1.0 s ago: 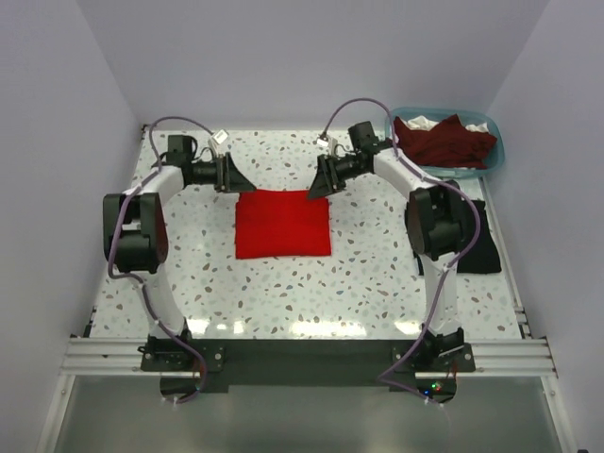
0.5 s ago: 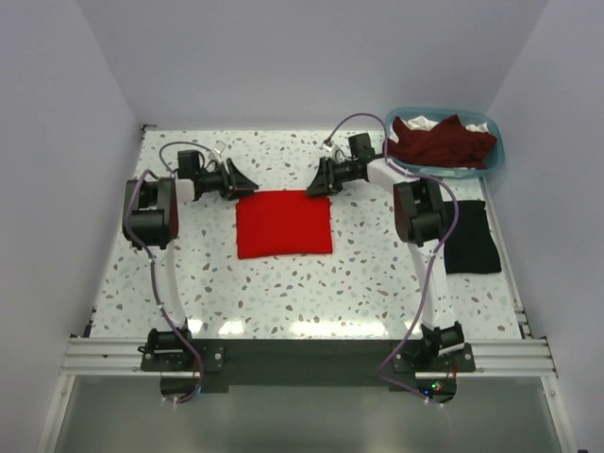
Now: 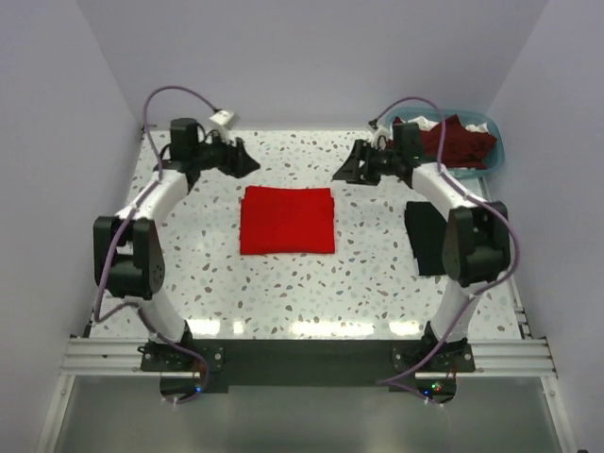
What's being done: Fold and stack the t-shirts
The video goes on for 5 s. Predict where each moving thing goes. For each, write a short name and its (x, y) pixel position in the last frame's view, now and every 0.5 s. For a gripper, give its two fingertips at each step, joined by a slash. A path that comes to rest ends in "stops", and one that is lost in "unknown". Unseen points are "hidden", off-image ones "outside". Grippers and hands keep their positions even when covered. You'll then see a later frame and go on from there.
folded bright red t-shirt: (287, 220) (287, 220) (287, 220) (287, 220) (292, 224) (294, 226) (314, 230) (354, 235) (393, 240) (417, 227) (428, 224)
robot's left gripper: (249, 159)/(261, 167) (317, 235)/(317, 252) (328, 248)/(326, 258) (328, 248)/(328, 248) (333, 245)/(333, 245) (334, 247)/(334, 247) (313, 219)/(315, 244) (290, 223)/(297, 256) (287, 227)/(294, 259) stops
robot's right gripper: (333, 179)/(345, 182) (356, 213)/(373, 220) (355, 222)/(371, 231) (342, 225)/(357, 239) (319, 219)/(330, 237) (313, 224)/(318, 232) (329, 233)/(329, 233) (370, 234)/(371, 234) (407, 234)/(407, 234) (425, 217)/(426, 217) (437, 213)/(437, 213)

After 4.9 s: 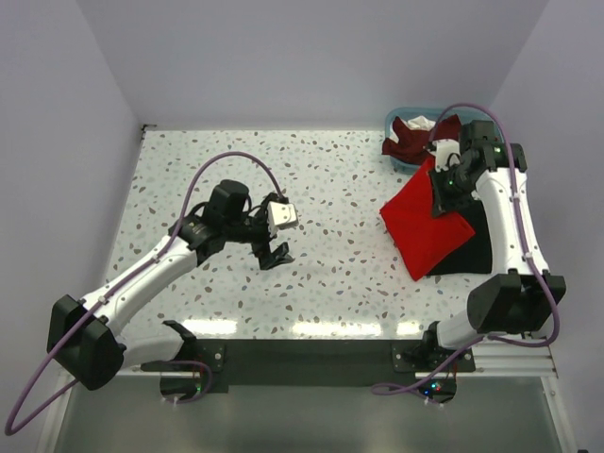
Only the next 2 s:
folded bright red t-shirt: (426, 224) (438, 226) (445, 228) (450, 236) (452, 239)
robot's left gripper: (286, 226)/(293, 259) (285, 228)/(291, 261) (283, 234)/(288, 266) (278, 237)/(283, 269) (255, 224)/(268, 249)
robot's right gripper: (434, 215)/(435, 215) (451, 217)/(451, 217) (466, 219)/(466, 219) (474, 232)/(479, 231) (476, 210)/(510, 202)

